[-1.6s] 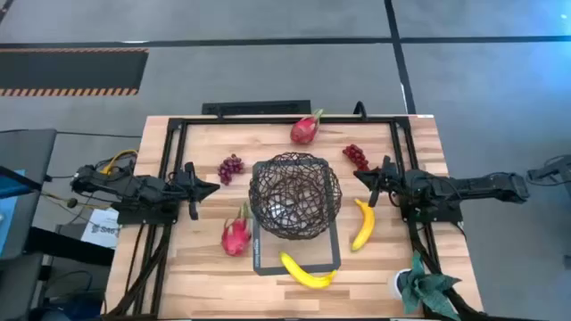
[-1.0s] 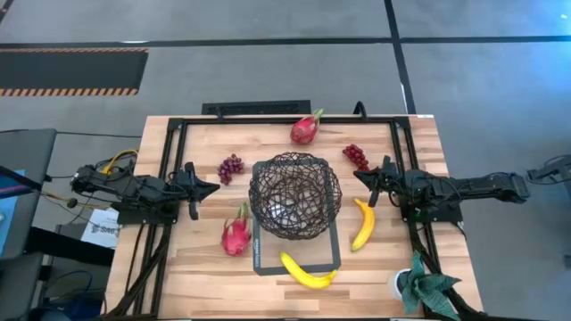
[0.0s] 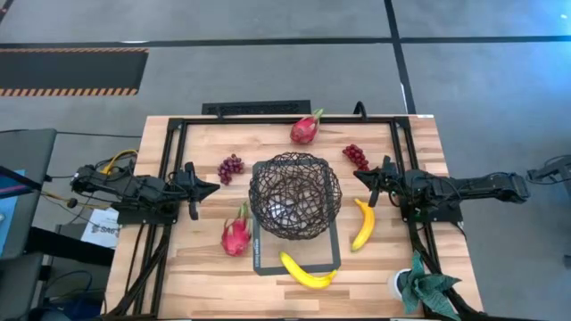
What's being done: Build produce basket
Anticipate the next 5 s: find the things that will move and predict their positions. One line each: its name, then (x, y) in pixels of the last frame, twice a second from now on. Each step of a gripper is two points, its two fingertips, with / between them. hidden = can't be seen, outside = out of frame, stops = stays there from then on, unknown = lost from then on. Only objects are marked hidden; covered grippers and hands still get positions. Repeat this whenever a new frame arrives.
purple grape bunch: (230, 169) (230, 169) (230, 169) (230, 169) (230, 169) (230, 169) (230, 169) (232, 167) (238, 151) (266, 159) (285, 181)
robot's left gripper: (221, 188)/(221, 188) (221, 187)/(221, 187) (220, 181)/(220, 181) (208, 160)/(209, 166) (197, 154)/(205, 162) (217, 159)/(226, 164) (223, 162)/(231, 168) (227, 166)/(232, 171) (230, 156)/(230, 156) (264, 155)/(264, 155) (288, 185)/(288, 185)
robot's right gripper: (353, 173)/(354, 171) (353, 173)/(354, 171) (356, 163)/(357, 162) (374, 141)/(373, 139) (379, 124)/(380, 118) (403, 110)/(406, 103) (417, 114)/(417, 106) (417, 114)/(417, 106) (419, 110)/(419, 105) stops

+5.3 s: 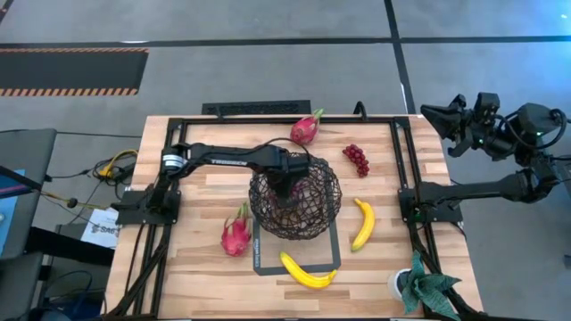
red grape bunch: (357, 160) (357, 160) (357, 160) (357, 160) (357, 160) (358, 159) (353, 147) (330, 125) (298, 171) (296, 180) (298, 183)
robot's left gripper: (281, 190)/(281, 190) (282, 182)/(285, 192) (291, 159)/(295, 172) (266, 141)/(269, 155) (250, 122)/(255, 137) (225, 105)/(232, 119) (214, 101)/(223, 115) stops
robot's right gripper: (418, 111)/(419, 107) (413, 122)/(413, 118) (395, 147)/(401, 142) (383, 153)/(393, 149) (361, 161)/(371, 158) (354, 166)/(363, 163) (353, 156)/(354, 156) (322, 134)/(323, 133) (299, 174)/(299, 173) (292, 187)/(293, 186) (294, 186)/(299, 176)

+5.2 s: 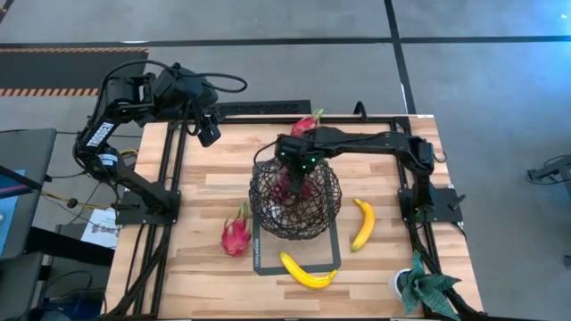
pink dragon fruit: (305, 129) (305, 129) (305, 129) (305, 129) (305, 129) (305, 129) (305, 129) (305, 129) (303, 131) (302, 130) (309, 104)
robot's right gripper: (291, 180)/(297, 169) (303, 153)/(311, 143) (311, 110)/(321, 106) (312, 111)/(322, 111) (311, 118)/(320, 118) (311, 112)/(321, 114) (310, 111)/(319, 113) (309, 114)/(318, 116) (306, 120)/(315, 122) (310, 119)/(311, 119) (312, 84)/(312, 84)

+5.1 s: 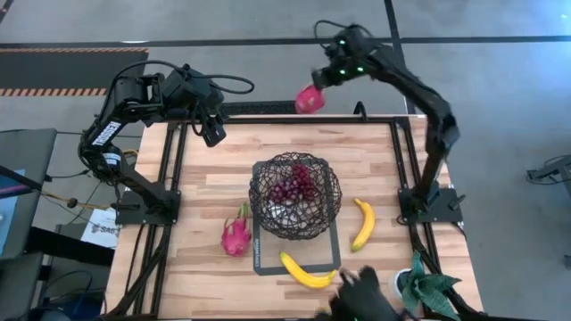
pink dragon fruit: (311, 97) (318, 139) (317, 174) (310, 195) stops
robot's left gripper: (219, 102)/(227, 117) (219, 102)/(227, 117) (219, 102)/(227, 117) (220, 102)/(226, 117) (220, 102)/(226, 118) (219, 102)/(226, 117) (219, 110)/(227, 124) (220, 181)/(228, 190) (217, 226)/(223, 234) (224, 226)/(231, 234) (229, 231)/(236, 237)
robot's right gripper: (316, 82)/(316, 82) (330, 125)/(330, 125) (313, 157)/(314, 157) (318, 191)/(318, 191) (320, 193)/(320, 193) (310, 194)/(315, 189) (309, 173)/(319, 162) (331, 142)/(341, 131) (335, 142)/(344, 129) (332, 147)/(341, 134) (332, 149)/(340, 137)

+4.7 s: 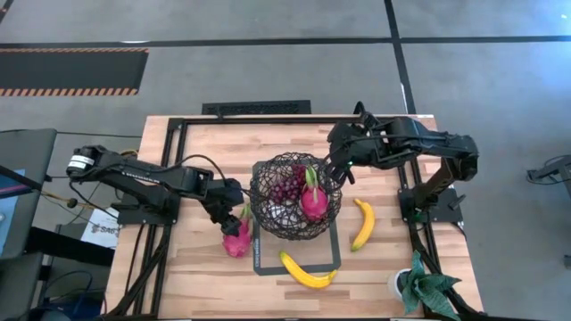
pink dragon fruit: (237, 235) (239, 236) (239, 236) (241, 235) (230, 214) (219, 189) (221, 176) (230, 180) (242, 188) stops
robot's left gripper: (233, 229)/(239, 236) (236, 231)/(242, 237) (233, 229)/(239, 236) (239, 231)/(239, 231) (228, 220)/(228, 220) (215, 166)/(215, 166) (218, 164)/(218, 164) (219, 173)/(219, 173) (242, 182)/(242, 182) stops
robot's right gripper: (332, 147)/(340, 135) (331, 149)/(339, 137) (331, 149)/(339, 137) (332, 148)/(339, 137) (333, 147)/(338, 139) (329, 135)/(335, 129) (281, 132)/(281, 132) (274, 141)/(274, 141) (256, 168)/(255, 168) (263, 165)/(259, 165) (261, 157)/(259, 155)

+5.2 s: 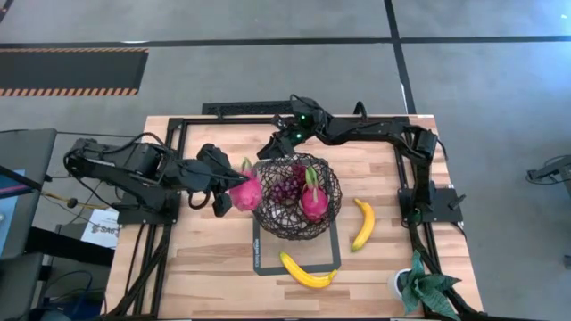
robot's right gripper: (258, 156)/(257, 154) (255, 163)/(251, 161) (254, 175)/(254, 172) (243, 169)/(239, 170) (251, 146)/(246, 148) (254, 147)/(249, 149) (255, 152)/(250, 154) (250, 166)/(246, 167) (237, 169)/(235, 168) (229, 172)/(228, 169) (229, 176)/(231, 170)

